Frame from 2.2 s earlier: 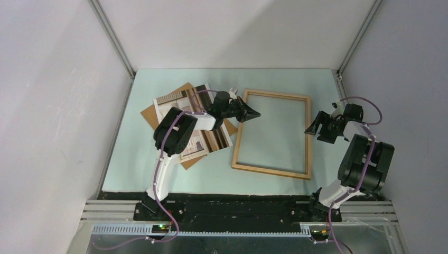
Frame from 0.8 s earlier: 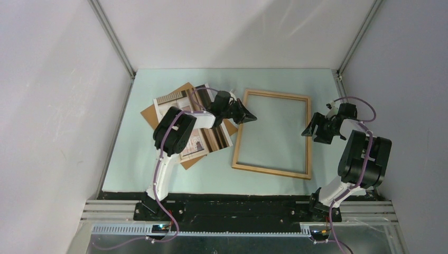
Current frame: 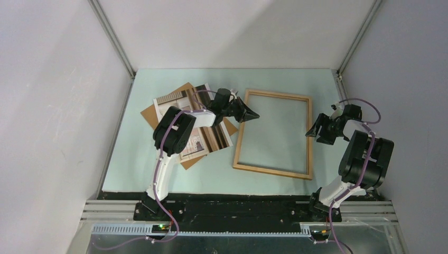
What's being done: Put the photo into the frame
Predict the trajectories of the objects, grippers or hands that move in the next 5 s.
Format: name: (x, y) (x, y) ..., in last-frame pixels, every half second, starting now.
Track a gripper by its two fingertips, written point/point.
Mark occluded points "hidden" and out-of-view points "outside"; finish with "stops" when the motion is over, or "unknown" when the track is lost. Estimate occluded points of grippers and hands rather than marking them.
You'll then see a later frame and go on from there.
robot's left gripper: (259, 116)/(259, 116) (260, 116)/(260, 116) (261, 118)/(261, 118) (262, 118)/(262, 118) (264, 115)/(264, 115) stops

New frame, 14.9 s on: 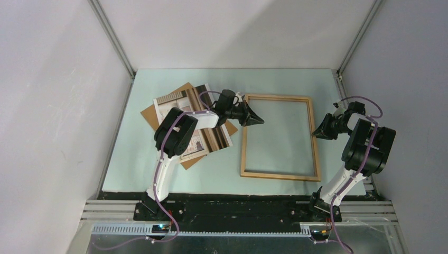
robot's left gripper: (264, 122)/(264, 122) (263, 128)/(264, 127) (260, 130)/(261, 129) (258, 130)/(261, 128) (255, 132)/(260, 128) (252, 131)/(261, 126) (249, 129)/(261, 123) (245, 128)/(259, 123) (242, 125)/(257, 121) (239, 120)/(254, 117) (229, 108)/(245, 110)

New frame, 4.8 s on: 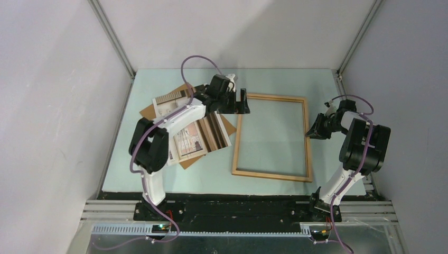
robot's left gripper: (232, 112)/(249, 112) (213, 105)/(231, 111) (189, 110)/(207, 115) (181, 111)/(199, 114) (181, 112)/(199, 115) (163, 113)/(182, 112) (148, 130)/(165, 124) (155, 140)/(170, 133) (160, 140)/(174, 133) (163, 139)/(176, 131) (165, 140)/(177, 132)
robot's right gripper: (306, 135)/(308, 136) (308, 132)/(310, 132) (309, 130)/(311, 130) (306, 127)/(312, 129) (296, 116)/(307, 117) (260, 97)/(274, 92) (225, 100)/(237, 95) (215, 107)/(226, 106) (212, 106)/(222, 107) (209, 105)/(218, 109) (211, 105)/(218, 109)

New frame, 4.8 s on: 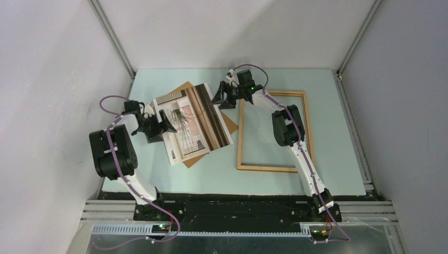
printed photo: (192, 123) (193, 124) (193, 126) (193, 126) (194, 126) (196, 123) (197, 121) (197, 119) (197, 118) (204, 108) (213, 95)
robot's left gripper: (164, 139)/(176, 132) (166, 142)/(178, 135) (166, 146)/(179, 138) (170, 150)/(182, 142) (172, 151)/(183, 142) (174, 147)/(184, 139) (173, 142)/(183, 134) (172, 139)/(182, 131) (171, 139)/(181, 131) (169, 136)/(180, 129) (159, 117)/(173, 110)
robot's right gripper: (210, 105)/(218, 109) (211, 105)/(219, 109) (211, 106)/(219, 110) (212, 108)/(220, 111) (212, 109)/(220, 111) (212, 109)/(221, 112) (212, 109)/(221, 112) (213, 110)/(220, 112) (217, 112)/(219, 113) (221, 108)/(221, 108) (227, 89)/(227, 89)

